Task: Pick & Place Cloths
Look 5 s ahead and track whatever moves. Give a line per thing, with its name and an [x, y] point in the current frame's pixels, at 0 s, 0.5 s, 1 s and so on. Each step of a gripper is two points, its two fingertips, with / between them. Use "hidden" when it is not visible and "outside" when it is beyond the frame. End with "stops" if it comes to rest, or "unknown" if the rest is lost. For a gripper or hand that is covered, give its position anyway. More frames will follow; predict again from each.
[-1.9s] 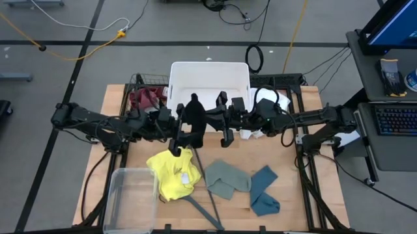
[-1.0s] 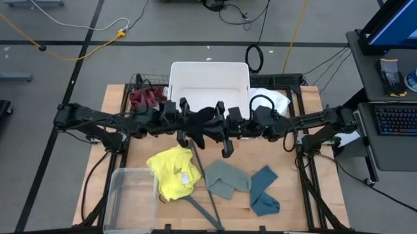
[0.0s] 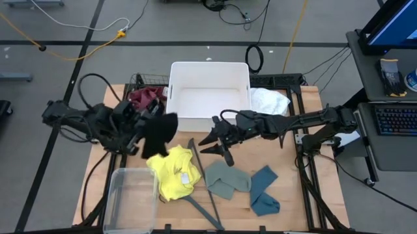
black sock: [159, 134] [153, 157] [147, 180] [136, 196] [128, 201] [133, 207] [139, 212] stops
robot's left gripper: [165, 122]/[165, 122] [166, 148]/[166, 148] [164, 172]/[164, 172] [153, 191]/[153, 191] [140, 196]/[140, 196] [140, 200]/[140, 200] [137, 203]/[137, 203] [137, 204]/[137, 204] [135, 206]/[138, 206] [134, 207]/[140, 208] [141, 199]/[145, 200]
robot's right gripper: [201, 150]/[199, 145] [201, 148]/[201, 145] [206, 144]/[206, 144] [215, 141]/[215, 141] [217, 142]/[217, 142] [217, 142]/[217, 142] [217, 143]/[217, 143] [217, 143]/[217, 143] [217, 143]/[217, 143] [217, 143]/[217, 143] [221, 152]/[221, 152]

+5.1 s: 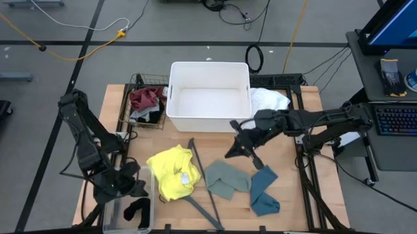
blue sock: [263, 191] [263, 191] [263, 191] [263, 191] [263, 191] [263, 191] [263, 191] [263, 192] [263, 193] [258, 191] [248, 187]
robot's left gripper: [145, 195]/[148, 196] [151, 184]/[151, 184] [151, 176]/[151, 176] [155, 170]/[154, 172] [157, 166]/[155, 170] [157, 166]/[155, 170] [157, 166]/[155, 170] [157, 166]/[155, 170] [157, 166]/[155, 170] [163, 156]/[162, 160] [168, 148]/[168, 152]
robot's right gripper: [225, 157]/[225, 156] [249, 176]/[249, 176] [258, 171]/[257, 169] [268, 178]/[264, 170] [272, 171]/[269, 163] [264, 178]/[260, 170] [262, 185]/[257, 177] [261, 182]/[256, 175] [260, 178]/[260, 177] [258, 177]/[258, 177] [253, 176]/[253, 176]

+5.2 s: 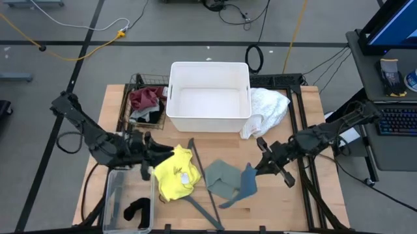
blue sock: [244, 186] [236, 178] [217, 172] [210, 163] [209, 159] [209, 153] [207, 151] [205, 149] [203, 148] [201, 153] [184, 163]
robot's left gripper: [175, 148]/[175, 153] [195, 158]/[195, 165] [200, 150]/[201, 156] [201, 161]/[200, 167] [207, 161]/[205, 173] [210, 158]/[208, 172] [210, 147]/[210, 160] [211, 143]/[212, 155] [210, 142]/[213, 151] [210, 148]/[210, 148] [191, 144]/[191, 144]
robot's right gripper: [252, 174]/[252, 173] [241, 171]/[241, 171] [223, 163]/[223, 163] [215, 152]/[215, 152] [214, 147]/[214, 147] [211, 144]/[211, 144] [211, 140]/[211, 140] [208, 140]/[208, 140] [205, 143]/[205, 142] [205, 154]/[205, 151] [214, 165]/[213, 158]

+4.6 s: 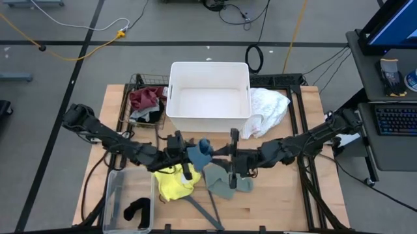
blue sock: [200, 154] [180, 165] [159, 175] [139, 186] [130, 195] [125, 200] [127, 198] [129, 197] [132, 199] [133, 197] [133, 195]
robot's left gripper: [208, 147]/[208, 147] [187, 146]/[187, 146] [158, 167]/[158, 167] [150, 179]/[150, 179] [143, 198]/[143, 198] [134, 196]/[134, 196] [135, 195]/[135, 195] [142, 197]/[143, 197] [143, 200]/[147, 201] [134, 204]/[142, 205] [136, 198]/[143, 199]
robot's right gripper: [206, 158]/[207, 154] [215, 165]/[214, 158] [218, 165]/[217, 159] [218, 165]/[217, 159] [218, 165]/[217, 159] [218, 165]/[217, 159] [218, 165]/[217, 159] [217, 165]/[217, 159] [218, 165]/[217, 159] [221, 165]/[220, 159] [221, 163]/[220, 157]

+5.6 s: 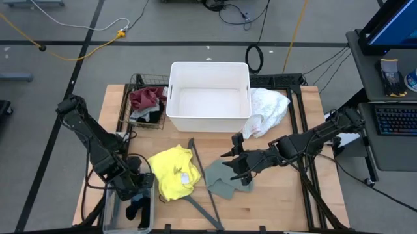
grey-green sock: [227, 179] [227, 179] [227, 179] [227, 179] [227, 179] [227, 179] [227, 179] [227, 178] [227, 178] [229, 173] [227, 156]
robot's left gripper: [140, 184]/[146, 184] [137, 179]/[143, 180] [134, 195]/[141, 195] [138, 207]/[145, 207] [132, 208]/[139, 209] [137, 201]/[143, 201] [135, 202]/[141, 203] [159, 194]/[160, 196] [166, 180]/[166, 183] [172, 165]/[173, 170] [180, 151]/[181, 156]
robot's right gripper: [223, 162]/[221, 156] [227, 157]/[225, 151] [231, 161]/[229, 156] [233, 170]/[231, 165] [234, 174]/[231, 165] [232, 176]/[228, 165] [229, 175]/[226, 165] [229, 172]/[228, 165] [228, 168]/[228, 168] [226, 159]/[226, 159] [231, 151]/[231, 151]

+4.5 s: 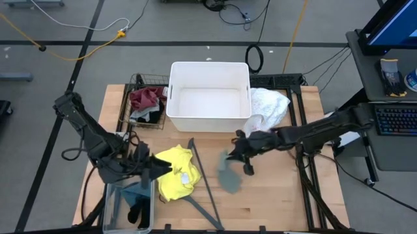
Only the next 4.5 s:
grey-green sock: [229, 173] [227, 156] [235, 165] [228, 162] [222, 159] [220, 151] [220, 143] stops
robot's left gripper: [172, 165]/[173, 170] [180, 151]/[181, 156] [190, 143]/[191, 149] [209, 149]/[206, 156] [214, 150]/[210, 158] [217, 146]/[210, 163] [221, 140]/[219, 156] [221, 138]/[220, 155] [221, 139]/[220, 156] [221, 141]/[219, 158]
robot's right gripper: [226, 159]/[226, 159] [231, 151]/[231, 151] [242, 150]/[242, 150] [238, 157]/[238, 157] [229, 156]/[229, 156] [222, 138]/[222, 138] [216, 132]/[216, 132] [217, 137]/[217, 136] [222, 137]/[222, 137] [225, 134]/[225, 134]

